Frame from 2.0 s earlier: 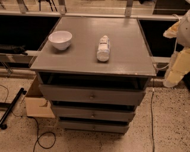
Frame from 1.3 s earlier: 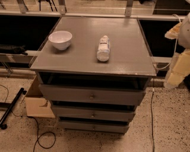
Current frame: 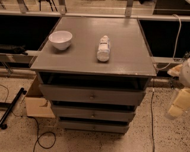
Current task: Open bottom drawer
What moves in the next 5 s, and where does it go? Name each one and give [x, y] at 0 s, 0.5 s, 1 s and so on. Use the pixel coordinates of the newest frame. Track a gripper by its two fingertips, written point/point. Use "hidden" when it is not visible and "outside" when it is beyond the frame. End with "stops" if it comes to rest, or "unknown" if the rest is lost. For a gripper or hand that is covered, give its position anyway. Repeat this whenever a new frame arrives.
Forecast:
robot gripper: [168, 72]/[168, 118] [170, 85]/[172, 126] [170, 96]/[174, 132] [166, 98]/[170, 136] [165, 98]/[170, 135] [159, 105]/[167, 144] [153, 113]/[164, 151] [149, 113]/[161, 151] [139, 113]/[154, 151] [132, 114]/[148, 150] [133, 116]/[150, 151]

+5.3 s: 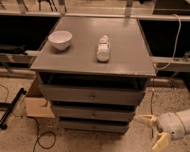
robot gripper: [134, 118]/[151, 151] [131, 125]/[147, 151] [129, 127]/[144, 151] [128, 127]/[142, 151] [128, 127]/[141, 151] [128, 130]/[139, 151] [129, 134]/[137, 151] [130, 137]/[134, 151] [125, 137]/[125, 151] [118, 137]/[113, 151] [116, 136]/[109, 151]

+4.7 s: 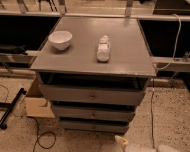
robot gripper: [115, 137]/[109, 151] [115, 135]/[107, 151] [114, 132]/[102, 151] [115, 129]/[101, 146] [115, 128]/[100, 144] [115, 129]/[100, 144] [115, 133]/[100, 145] [115, 137]/[100, 149] [114, 137]/[99, 150] [114, 137]/[98, 151] [114, 136]/[97, 151]

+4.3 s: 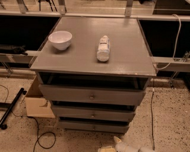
robot gripper: [114, 137]/[98, 151] [114, 136]/[97, 151] [113, 136]/[96, 151] [113, 138]/[96, 151] [114, 143]/[96, 151] [113, 141]/[96, 151] [115, 139]/[97, 151] [113, 134]/[95, 150] [110, 125]/[92, 141] [110, 126]/[92, 142] [110, 128]/[92, 143]

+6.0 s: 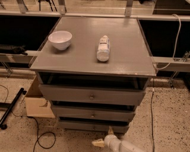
robot gripper: [110, 126]/[92, 143] [110, 126]/[92, 143] [109, 126]/[91, 143] [108, 124]/[91, 141] [108, 122]/[92, 138] [108, 121]/[92, 138] [110, 120]/[94, 136] [111, 119]/[95, 134] [111, 119]/[95, 132] [111, 119]/[95, 131] [112, 119]/[97, 131]

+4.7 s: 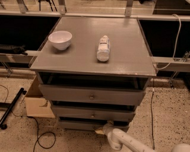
robot gripper: [110, 119]/[95, 131] [113, 120]/[98, 131] [114, 120]/[99, 131] [111, 121]/[100, 128] [110, 121]/[100, 128] [110, 121]/[101, 128] [110, 121]/[101, 128] [109, 122]/[100, 129] [108, 123]/[100, 131] [108, 124]/[100, 132] [108, 125]/[100, 133]

